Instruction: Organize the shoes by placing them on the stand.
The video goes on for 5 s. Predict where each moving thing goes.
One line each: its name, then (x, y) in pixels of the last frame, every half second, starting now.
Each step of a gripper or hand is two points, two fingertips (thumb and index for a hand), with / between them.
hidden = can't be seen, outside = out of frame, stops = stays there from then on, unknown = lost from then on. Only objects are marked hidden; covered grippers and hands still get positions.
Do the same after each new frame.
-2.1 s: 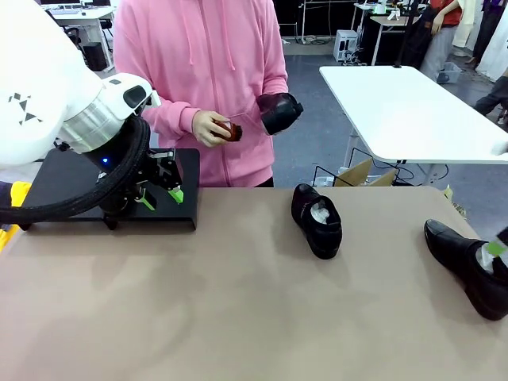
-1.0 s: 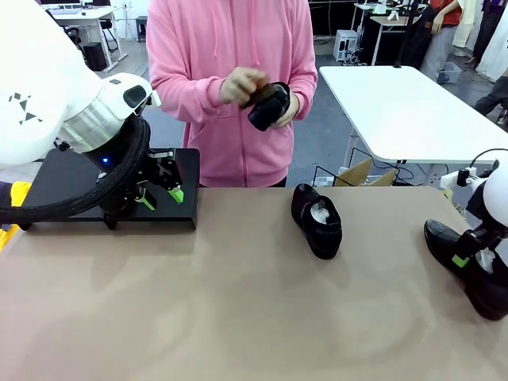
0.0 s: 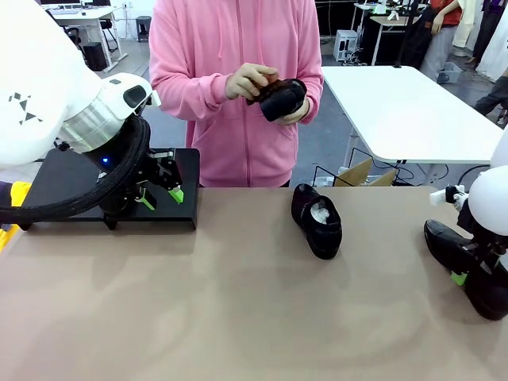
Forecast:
black leather shoe: (473, 270) (473, 270) (473, 270) (473, 270) (472, 268) (473, 243) (465, 228) (454, 218) (401, 237) (309, 277) (276, 290)
dark leather shoe with strap: (283, 99) (285, 96) (288, 100) (283, 106) (277, 101) (274, 95) (272, 102) (269, 112) (264, 126) (266, 133) (273, 133)
brown wooden shoe brush: (263, 87) (260, 86) (261, 96) (266, 92) (261, 87) (259, 83) (257, 86) (256, 92) (259, 109) (263, 113) (267, 110)
hand on the left: (265, 73)/(278, 72) (263, 71)/(275, 69) (260, 79)/(271, 81) (267, 75)/(279, 78) (262, 71)/(274, 74) (258, 67)/(270, 70) (257, 72)/(271, 77) (258, 79)/(273, 85) (266, 95)/(281, 105) (269, 98)/(283, 108) (271, 94)/(285, 102)
hand on the right: (305, 95)/(282, 120) (306, 96)/(277, 118) (309, 98)/(282, 122) (304, 98)/(284, 126) (299, 95)/(280, 120) (297, 91)/(281, 114) (293, 92)/(285, 114) (288, 94)/(290, 116) (282, 96)/(284, 118) (283, 99)/(287, 123) (286, 99)/(298, 125)
robot's right gripper: (490, 267)/(457, 280) (485, 268)/(451, 282) (487, 270)/(455, 285) (480, 273)/(462, 280) (473, 279)/(470, 280) (475, 255)/(473, 256) (458, 224)/(456, 225) (453, 229)/(450, 230) (411, 241)/(409, 241) (293, 300)/(290, 301) (263, 298)/(260, 298)

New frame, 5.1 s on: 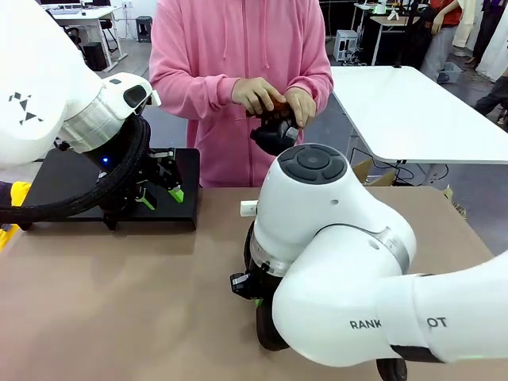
black leather shoe: (272, 291) (274, 299) (275, 302) (275, 302) (275, 302) (275, 302) (275, 302) (275, 302) (275, 302) (276, 302) (278, 297)
dark leather shoe with strap: (275, 133) (270, 133) (268, 130) (269, 125) (270, 116) (280, 105) (292, 103) (299, 104) (305, 105) (307, 99) (299, 93)
brown wooden shoe brush: (268, 109) (261, 119) (257, 120) (254, 116) (250, 113) (256, 104) (268, 90) (272, 86) (273, 86) (272, 87) (275, 78)
hand on the left: (271, 93)/(285, 101) (266, 106)/(278, 118) (261, 109)/(272, 122) (255, 104)/(267, 116) (249, 101)/(255, 114) (256, 91)/(254, 103) (269, 78)/(274, 84) (274, 74)/(282, 76) (275, 72)/(285, 73) (273, 72)/(283, 73) (275, 60)/(285, 59)
hand on the right: (287, 99)/(300, 125) (279, 105)/(293, 125) (277, 105)/(290, 122) (278, 102)/(290, 119) (279, 95)/(287, 116) (289, 85)/(286, 114) (303, 83)/(288, 112) (308, 84)/(290, 113) (313, 84)/(294, 115) (313, 82)/(297, 117) (308, 78)/(291, 108)
robot's left gripper: (181, 198)/(157, 204) (181, 198)/(157, 204) (181, 198)/(157, 204) (181, 198)/(157, 204) (203, 210)/(178, 214) (258, 238)/(231, 248) (280, 285)/(254, 296) (277, 303)/(253, 315) (277, 317)/(255, 328) (272, 324)/(269, 325) (271, 318)/(269, 319)
robot's right gripper: (262, 300)/(259, 300) (266, 296)/(241, 297) (271, 287)/(225, 288) (274, 292)/(228, 292) (297, 285)/(252, 281) (388, 244)/(344, 229) (460, 249)/(414, 224) (451, 245)/(405, 223) stops

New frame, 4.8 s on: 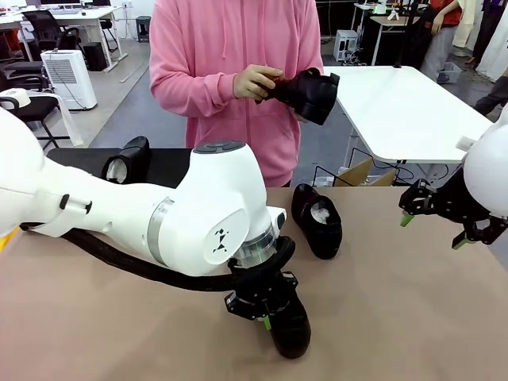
black leather shoe: (278, 302) (231, 271) (183, 245) (177, 241) (162, 214) (153, 181) (152, 166) (161, 162) (167, 168) (166, 175) (166, 175)
dark leather shoe with strap: (307, 95) (303, 94) (305, 94) (305, 93) (306, 98) (303, 101) (304, 99) (314, 99) (309, 107) (297, 110) (290, 107)
brown wooden shoe brush: (271, 87) (271, 80) (270, 80) (273, 82) (276, 86) (281, 84) (281, 84) (276, 93) (278, 94) (288, 85) (292, 78)
hand on the left: (272, 71)/(282, 73) (273, 63)/(283, 62) (273, 65)/(284, 64) (277, 68)/(289, 67) (281, 72)/(294, 74) (284, 70)/(297, 70) (285, 70)/(298, 70) (280, 76)/(292, 78) (283, 79)/(295, 79) (293, 71)/(306, 70) (295, 64)/(309, 60)
hand on the right: (313, 82)/(298, 118) (306, 79)/(289, 104) (307, 79)/(290, 104) (315, 79)/(302, 111) (322, 81)/(311, 115) (321, 82)/(309, 118) (321, 82)/(308, 117) (329, 80)/(320, 116) (328, 78)/(319, 122) (323, 79)/(310, 123) (317, 83)/(303, 121)
robot's left gripper: (273, 325)/(272, 325) (226, 288)/(224, 289) (150, 251)/(148, 251) (157, 261)/(155, 261) (125, 229)/(124, 228) (132, 193)/(130, 193) (133, 184)/(132, 185) (144, 185)/(143, 185) (149, 185)/(146, 185) (154, 181)/(138, 182) (154, 175)/(138, 176)

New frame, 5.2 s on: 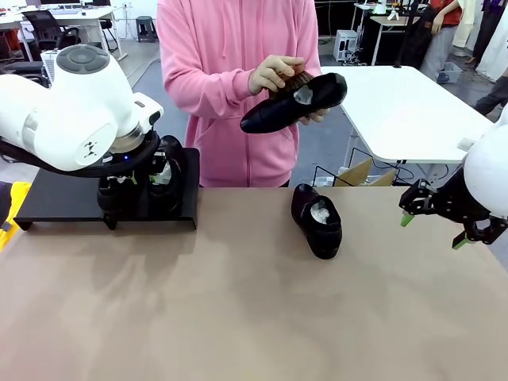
dark leather shoe with strap: (294, 103) (305, 100) (313, 96) (311, 94) (308, 90) (304, 93) (303, 107) (302, 120) (325, 142) (358, 197) (365, 221)
brown wooden shoe brush: (289, 80) (283, 83) (278, 86) (283, 85) (287, 85) (276, 90) (245, 102) (214, 113) (219, 115) (227, 119) (232, 121)
hand on the left: (291, 64)/(304, 61) (287, 68)/(300, 66) (282, 72)/(294, 72) (283, 74)/(295, 77) (288, 73)/(298, 82) (279, 77)/(287, 90) (248, 90)/(255, 104) (217, 102)/(223, 118) (221, 104)/(227, 121) (228, 107)/(230, 125) (233, 110)/(234, 129)
hand on the right: (317, 83)/(305, 119) (322, 83)/(312, 117) (323, 82)/(313, 115) (312, 84)/(298, 107) (308, 86)/(292, 107) (305, 89)/(288, 113) (303, 94)/(287, 120) (302, 99)/(287, 128) (322, 124)/(337, 135) (346, 176)/(378, 190) (360, 196)/(387, 213)
robot's left gripper: (154, 179)/(138, 180) (154, 177)/(139, 178) (158, 158)/(141, 160) (122, 140)/(105, 145) (89, 131)/(71, 138) (100, 136)/(82, 142) stops
robot's right gripper: (452, 245)/(405, 223) (452, 245)/(405, 223) (452, 245)/(405, 223) (452, 245)/(405, 223) (437, 241)/(390, 223) (383, 209)/(341, 203) (355, 202)/(319, 204) (355, 204)/(318, 205) (379, 202)/(338, 203) (435, 251)/(384, 248) (464, 271)/(408, 270)

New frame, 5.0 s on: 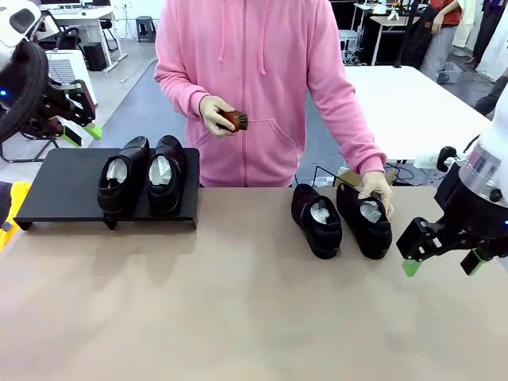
brown wooden shoe brush: (232, 121) (225, 121) (217, 123) (220, 123) (224, 123) (230, 123) (234, 124) (233, 125) (234, 127) stops
hand on the left: (233, 110)/(234, 129) (226, 111)/(228, 130) (217, 113)/(221, 132) (219, 114)/(224, 133) (223, 114)/(227, 133) (230, 114)/(232, 133) (234, 115)/(236, 134) (234, 117)/(236, 137) (234, 118)/(236, 138) stops
hand on the right: (360, 196)/(387, 213) (330, 181)/(349, 185) (279, 168)/(281, 177) (286, 174)/(290, 182) (292, 180)/(299, 186) (295, 181)/(303, 187) stops
robot's right gripper: (464, 271)/(408, 270) (464, 272)/(408, 270) (464, 272)/(408, 270) (464, 272)/(408, 270) (450, 260)/(397, 259) (390, 213)/(348, 218) (361, 197)/(324, 201) (360, 203)/(324, 205) (351, 209)/(324, 211) (343, 218)/(317, 219) (338, 223)/(323, 224)

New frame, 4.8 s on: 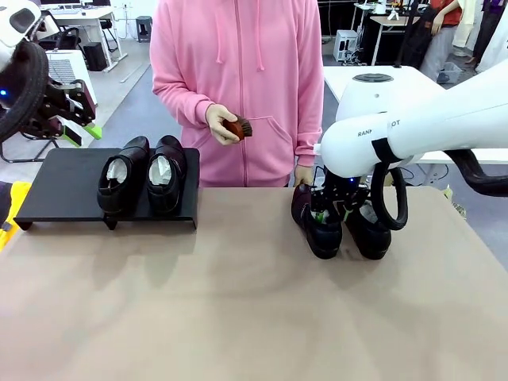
dark leather shoe with strap: (317, 221) (317, 221) (316, 218) (301, 222) (259, 284) (259, 289) stops
robot's left gripper: (99, 135)/(81, 141) (99, 135)/(81, 141) (99, 135)/(81, 141) (99, 135)/(81, 141) (99, 135)/(81, 141) (99, 135)/(81, 141) (99, 135)/(81, 141) (99, 135)/(81, 141) (99, 135)/(81, 141) (115, 142)/(97, 148) (200, 178)/(180, 181)
robot's right gripper: (342, 220)/(319, 221) (336, 229)/(331, 229) (333, 220)/(332, 220) (321, 235)/(319, 235) (277, 295)/(276, 295) (278, 301)/(269, 300) (288, 297)/(258, 294) (300, 288)/(258, 285) (299, 292)/(257, 289) (316, 281)/(274, 275) (397, 247)/(356, 225)

